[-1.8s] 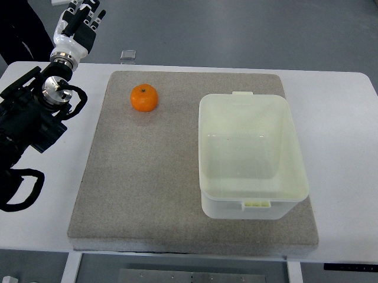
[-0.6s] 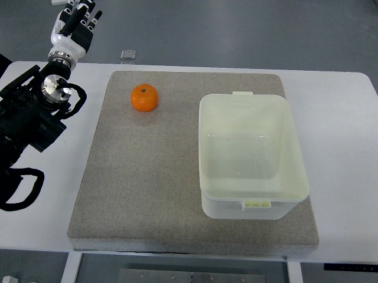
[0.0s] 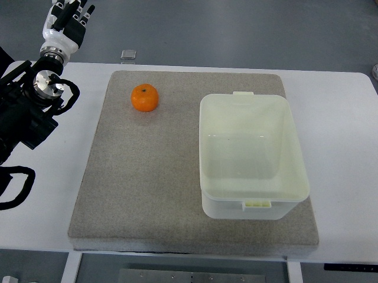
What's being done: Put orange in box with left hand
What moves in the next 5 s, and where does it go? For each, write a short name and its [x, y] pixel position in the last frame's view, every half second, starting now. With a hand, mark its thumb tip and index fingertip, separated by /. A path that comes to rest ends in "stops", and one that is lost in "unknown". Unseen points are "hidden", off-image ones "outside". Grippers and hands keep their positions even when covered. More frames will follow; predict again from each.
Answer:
orange: [144, 98] [144, 98] [144, 98] [144, 98] [144, 98] [144, 98] [144, 98] [144, 98] [141, 101] [139, 103] [134, 95]
black and white robot hand: [81, 0]/[63, 0] [111, 7]/[88, 0] [141, 38]/[128, 14] [153, 80]/[168, 39] [146, 95]/[175, 57] [142, 107]/[173, 75] [134, 113]/[167, 84] [126, 116]/[158, 89] [129, 117]/[156, 93] [131, 118]/[154, 98] [129, 110]/[149, 90]

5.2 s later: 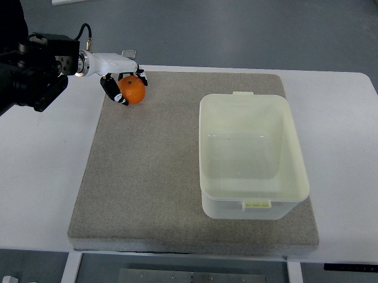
orange: [132, 90] [135, 76] [157, 71] [183, 58] [225, 84] [250, 116] [254, 117] [257, 123] [259, 133] stops
black and white robot hand: [128, 105]/[147, 85] [132, 91]/[151, 71] [153, 88]/[174, 67] [176, 77]/[202, 53] [213, 105]/[250, 80] [234, 136]/[276, 115] [237, 137]/[285, 113] [236, 135]/[287, 107] [220, 120]/[270, 91] [175, 76]/[210, 44] [134, 60]/[157, 24]

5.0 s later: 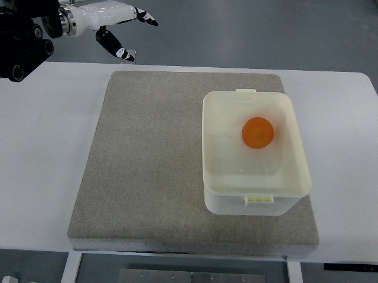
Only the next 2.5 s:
black and white robot hand: [134, 60]/[158, 25] [135, 40]/[132, 0] [127, 14]/[96, 0] [116, 6]/[85, 0] [105, 3]/[80, 0] [94, 0]/[74, 0]

